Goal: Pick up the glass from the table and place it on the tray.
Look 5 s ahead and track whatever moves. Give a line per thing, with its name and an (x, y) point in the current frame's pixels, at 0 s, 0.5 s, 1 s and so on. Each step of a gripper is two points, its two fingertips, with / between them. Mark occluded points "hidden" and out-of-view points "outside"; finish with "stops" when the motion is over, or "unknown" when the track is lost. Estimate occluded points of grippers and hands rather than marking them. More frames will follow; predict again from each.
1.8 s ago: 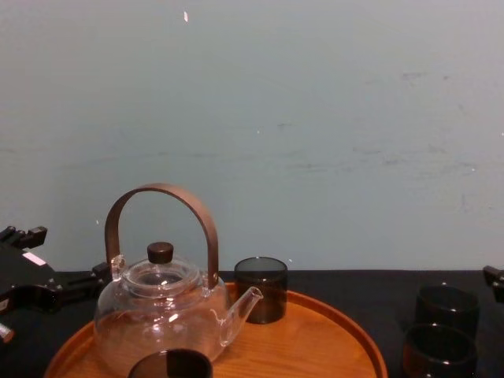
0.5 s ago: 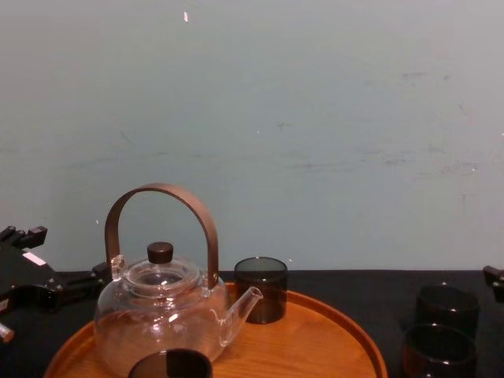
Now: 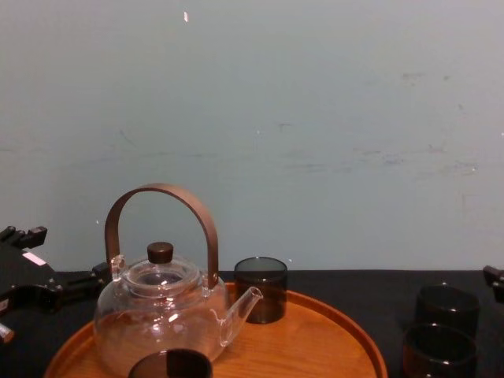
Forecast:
right gripper: (487, 274)/(502, 249) (481, 292)/(502, 264) (472, 311)/(502, 281) (458, 336)/(502, 300) (445, 359)/(500, 318) (432, 376)/(487, 336) (432, 376)/(488, 344) (431, 376)/(486, 346) (424, 376)/(476, 341) (411, 375)/(464, 341) (403, 375)/(456, 343)

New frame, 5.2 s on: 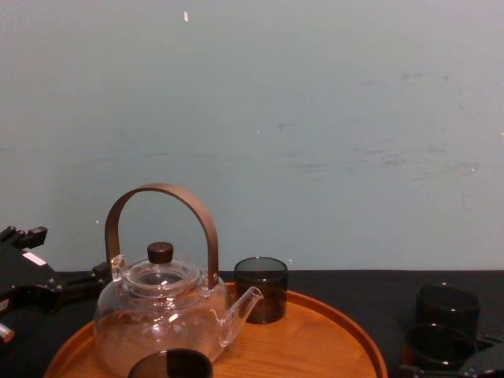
dark smoked glass: (439, 361) (437, 359) (435, 357) (425, 354) (385, 349) (349, 346) (325, 353) (300, 359) (290, 364) (289, 369) (288, 373)
right gripper: (401, 375)/(454, 344) (401, 372)/(452, 341) (400, 369)/(450, 338) (392, 366)/(440, 334) (352, 366)/(400, 328) (316, 366)/(363, 324) (298, 371)/(340, 331) (279, 376)/(317, 338) (270, 376)/(307, 345) (268, 376)/(305, 353) (269, 376)/(308, 358)

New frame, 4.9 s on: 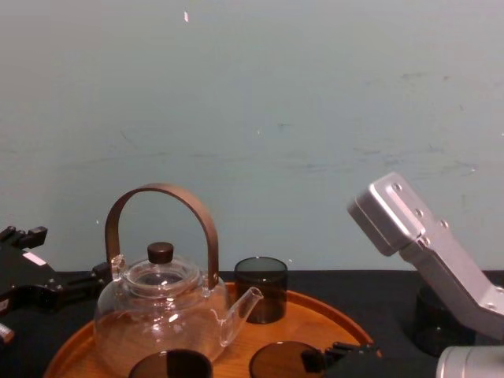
right gripper: (266, 376)/(304, 360) (280, 376)/(322, 350) (293, 376)/(340, 341) (307, 376)/(358, 332) (390, 355)/(440, 316) (463, 323)/(499, 291) (465, 311)/(502, 284) (462, 313)/(502, 288) (460, 313)/(502, 290) (454, 311)/(502, 293) (439, 306)/(485, 290)

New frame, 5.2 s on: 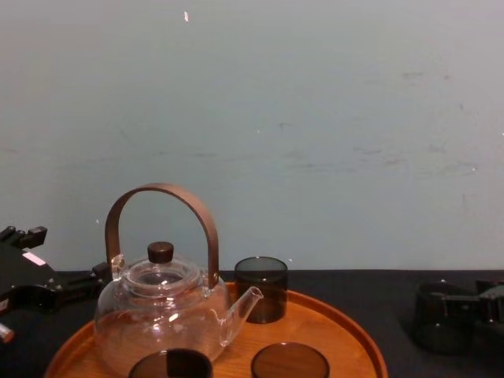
dark smoked glass: (445, 318) (445, 317) (445, 317) (445, 317) (445, 317) (428, 304) (395, 300) (366, 304) (355, 306) (350, 308) (341, 313)
right gripper: (432, 304)/(478, 289) (421, 309)/(466, 293) (419, 310)/(461, 294) (420, 310)/(459, 294) (421, 310)/(457, 295) (404, 298)/(443, 281) (371, 296)/(413, 275) (342, 301)/(384, 280) (330, 303)/(372, 282) (325, 304)/(367, 284) (315, 308)/(358, 287)

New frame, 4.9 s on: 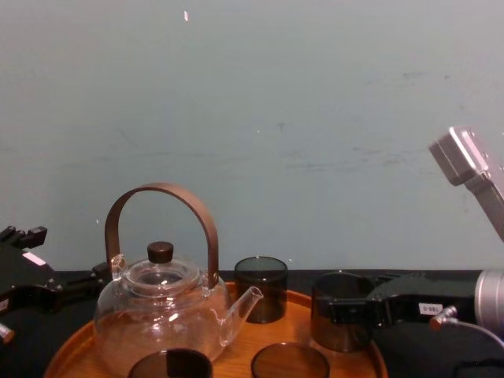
dark smoked glass: (343, 312) (334, 317) (328, 324) (327, 328) stops
right gripper: (317, 307)/(359, 287) (308, 313)/(351, 290) (302, 319)/(345, 296) (302, 322)/(345, 298) (305, 323)/(348, 298) (307, 324)/(350, 298) (332, 287)/(376, 263) (391, 260)/(436, 239) (476, 258)/(502, 236) outside outside

